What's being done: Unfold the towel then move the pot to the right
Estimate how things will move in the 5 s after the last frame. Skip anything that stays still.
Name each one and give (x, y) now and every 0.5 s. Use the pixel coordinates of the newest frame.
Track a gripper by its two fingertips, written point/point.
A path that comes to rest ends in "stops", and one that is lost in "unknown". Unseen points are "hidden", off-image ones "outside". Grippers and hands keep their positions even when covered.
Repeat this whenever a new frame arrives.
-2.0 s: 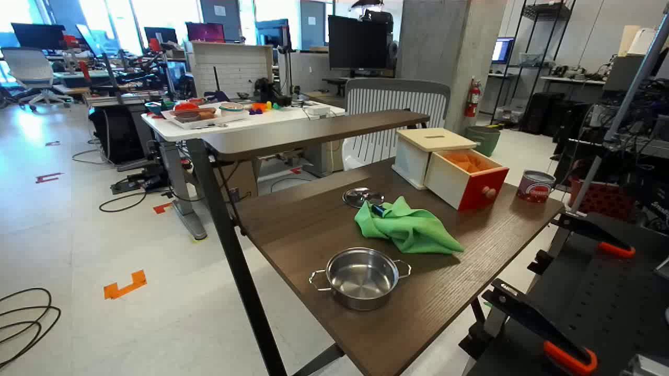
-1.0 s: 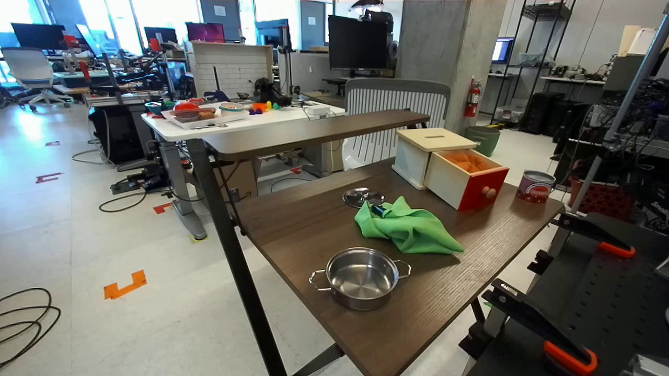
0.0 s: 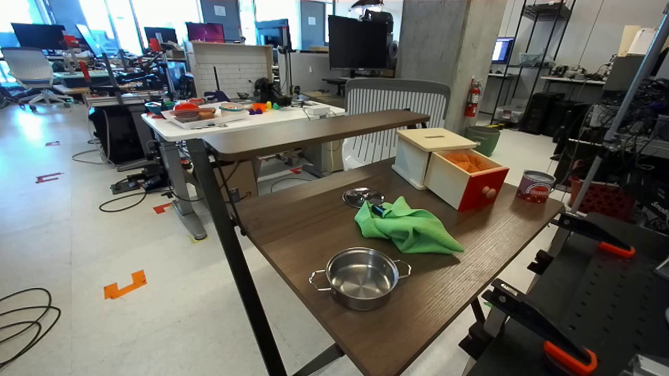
gripper: outside outside outside (581, 54)/(553, 51) (561, 108)/(532, 111) (506, 150)/(474, 155) (455, 166)/(420, 171) (424, 190)/(388, 196) (405, 207)/(374, 213) (388, 213)/(378, 215) (381, 209)/(380, 209)

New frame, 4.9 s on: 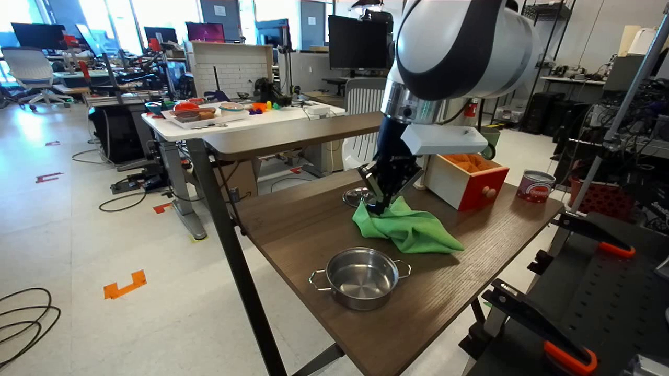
green towel: (407, 226) (389, 210) (372, 194) (365, 204) (365, 219) (363, 225) (358, 227) (354, 231) stops
gripper: (382, 211)/(381, 211) (365, 172)/(363, 173) (348, 120)/(346, 120) (349, 152)/(348, 152) (340, 188)/(339, 188) (330, 216)/(329, 216) (317, 235)/(315, 235) (325, 227)/(299, 233) (382, 220)/(344, 234) (440, 218)/(408, 235) (441, 235)/(410, 255)

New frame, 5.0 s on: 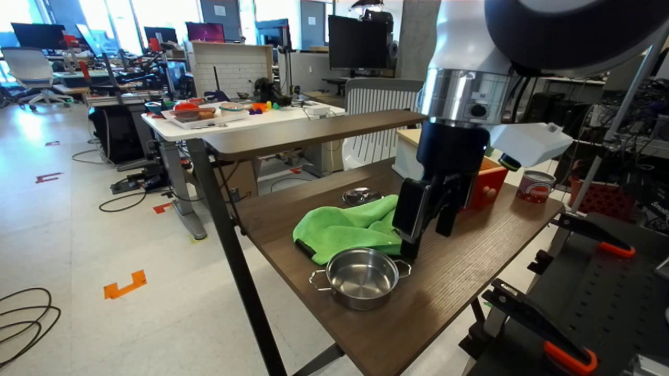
steel pot with two handles: (362, 279) (362, 279) (362, 279) (362, 279) (362, 279) (361, 280) (356, 285) (356, 289) (360, 292) (389, 244) (428, 178)
gripper: (441, 235)/(410, 255) (435, 257)/(401, 282) (424, 262)/(386, 285) (410, 252)/(370, 273) (406, 260)/(366, 282) (396, 256)/(358, 276) (385, 273)/(370, 283) (372, 280)/(370, 282) (372, 285)/(369, 287) (403, 203)/(400, 204) (444, 175)/(442, 176)

